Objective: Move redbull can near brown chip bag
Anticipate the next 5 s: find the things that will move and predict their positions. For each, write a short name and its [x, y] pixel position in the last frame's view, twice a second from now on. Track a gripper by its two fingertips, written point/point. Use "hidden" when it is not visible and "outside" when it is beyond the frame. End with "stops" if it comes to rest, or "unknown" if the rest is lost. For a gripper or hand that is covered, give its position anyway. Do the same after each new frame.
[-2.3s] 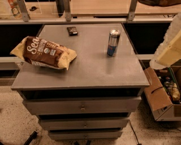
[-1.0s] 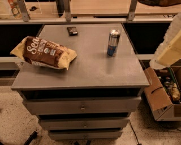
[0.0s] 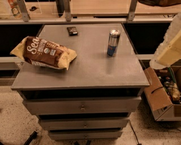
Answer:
robot gripper with yellow fingers: [154, 66]/[180, 33] [149, 64]/[178, 30] [139, 59]/[169, 27] [132, 55]/[161, 23] [126, 52]/[155, 20] [121, 52]/[151, 23] [118, 53]/[146, 26] [117, 55]/[142, 29] [115, 55]/[139, 32] [113, 55]/[136, 33] [110, 52]/[132, 34]

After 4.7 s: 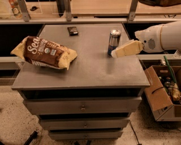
Red Bull can: [113, 43] [113, 43] [113, 43] [113, 43] [113, 43] [112, 43] [113, 43] [115, 40] [118, 37] [112, 39] [104, 42]
robot gripper with yellow fingers: [112, 54]/[135, 34] [110, 50]/[131, 33] [108, 47]/[129, 31] [104, 46]/[123, 29] [103, 42]/[117, 30] [105, 39]/[113, 31] [107, 37]/[112, 31] [109, 33]/[114, 27] [111, 29]/[116, 24] [106, 32]/[110, 26] [98, 36]/[102, 28]

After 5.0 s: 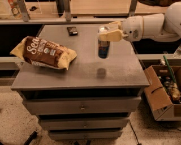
Red Bull can: [104, 42] [97, 44] [90, 45] [84, 46] [78, 46] [76, 46] [75, 48] [74, 50] [74, 52] stops
robot gripper with yellow fingers: [98, 36]/[102, 28] [90, 39]/[94, 30] [84, 41]/[86, 31] [77, 41]/[79, 32] [70, 42]/[72, 32] [68, 42]/[70, 32] [66, 43]/[69, 34] [65, 45]/[68, 36] [64, 47]/[67, 39] [65, 47]/[68, 39] [66, 47]/[68, 39]

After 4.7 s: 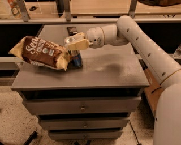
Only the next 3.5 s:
robot gripper with yellow fingers: [65, 47]/[68, 39] [66, 47]/[69, 39] [69, 49]/[70, 37] [74, 52]/[71, 35] [78, 54]/[73, 33] [81, 50]/[78, 31] [86, 45]/[86, 26] [90, 42]/[91, 24]

